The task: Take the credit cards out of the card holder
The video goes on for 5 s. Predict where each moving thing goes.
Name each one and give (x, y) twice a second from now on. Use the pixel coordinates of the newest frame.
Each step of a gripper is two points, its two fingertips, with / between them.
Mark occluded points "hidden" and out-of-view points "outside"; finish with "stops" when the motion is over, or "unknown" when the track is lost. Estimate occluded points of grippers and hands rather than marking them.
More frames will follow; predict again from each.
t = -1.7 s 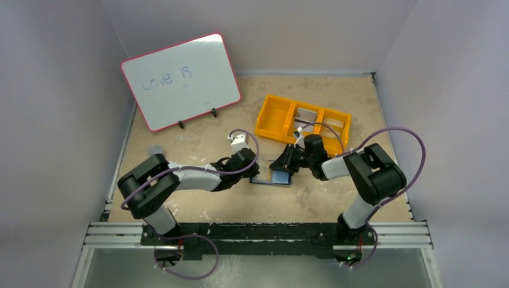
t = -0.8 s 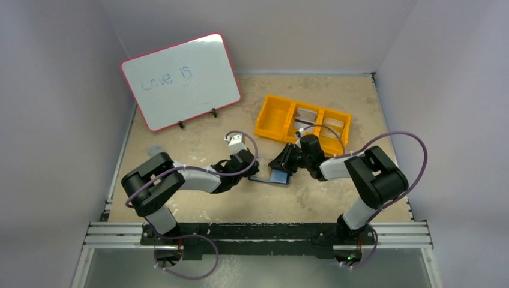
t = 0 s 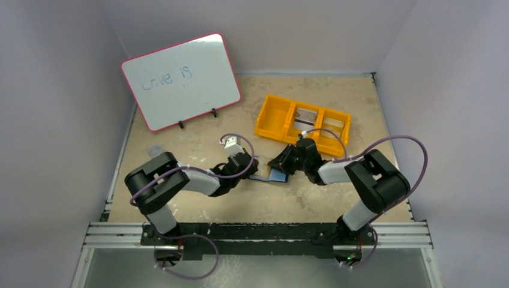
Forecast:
blue card holder: (268, 170) (267, 172) (265, 174) (265, 174) (265, 174) (264, 176) stops
gold credit card: (261, 168) (260, 168) (258, 169) (258, 169) (258, 170) (257, 174) (256, 178) stops
left gripper: (258, 166)/(254, 173) (256, 167)/(252, 174) (255, 167)/(251, 174) (255, 167)/(251, 174) (256, 166)/(251, 173) (253, 170)/(249, 177) (250, 174)/(247, 181) (251, 176)/(247, 182) (251, 177)/(247, 183) (252, 175)/(248, 181) (252, 173)/(248, 179)
right gripper: (267, 163)/(270, 166) (266, 165)/(269, 169) (265, 168)/(267, 171) (264, 167)/(267, 171) (263, 167)/(266, 170) (263, 165)/(267, 169) (263, 163)/(267, 167) (264, 165)/(270, 171) (265, 168)/(273, 175) (264, 175)/(274, 183) (261, 179)/(272, 190)

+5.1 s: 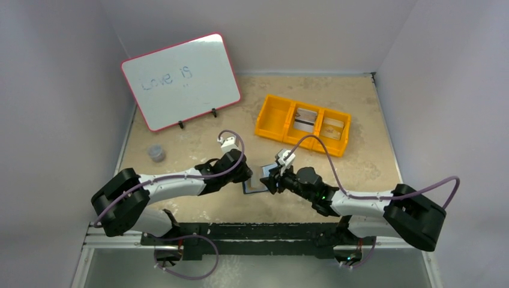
gold credit card: (256, 179) (260, 178) (263, 177) (264, 176) (264, 176) (264, 176) (265, 176) (266, 176) (265, 176) (261, 175) (260, 175)
left gripper: (252, 173)/(248, 179) (264, 170)/(260, 177) (273, 169)/(269, 175) (269, 169)/(265, 175) (267, 169)/(262, 176) (268, 169)/(264, 176) (269, 169)/(265, 176) (270, 169)/(265, 175) (269, 169)/(264, 175) (263, 170)/(259, 175) (260, 171)/(256, 177)
right gripper: (260, 180)/(272, 192) (278, 170)/(285, 181) (289, 163)/(293, 173) (278, 168)/(283, 175) (270, 172)/(275, 176) stops

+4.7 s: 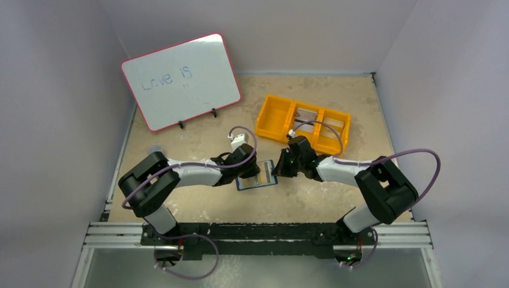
blue card holder: (256, 175) (258, 177) (259, 179) (256, 180) (253, 179) (249, 179) (246, 179) stops
gold credit card: (260, 174) (260, 176) (259, 178) (255, 179) (252, 179) (248, 179) (243, 179) (242, 179) stops
left gripper: (260, 170)/(256, 176) (260, 172)/(256, 178) (259, 174)/(255, 179) (256, 174)/(252, 179) (253, 174)/(249, 180) (250, 174)/(246, 180) (246, 175)/(242, 180) (244, 176)/(240, 182) (242, 176)/(238, 183) stops
right gripper: (272, 173)/(277, 175) (272, 172)/(276, 175) (271, 171)/(275, 174) (265, 171)/(270, 175) (258, 176)/(263, 178) (255, 175)/(260, 177) stops

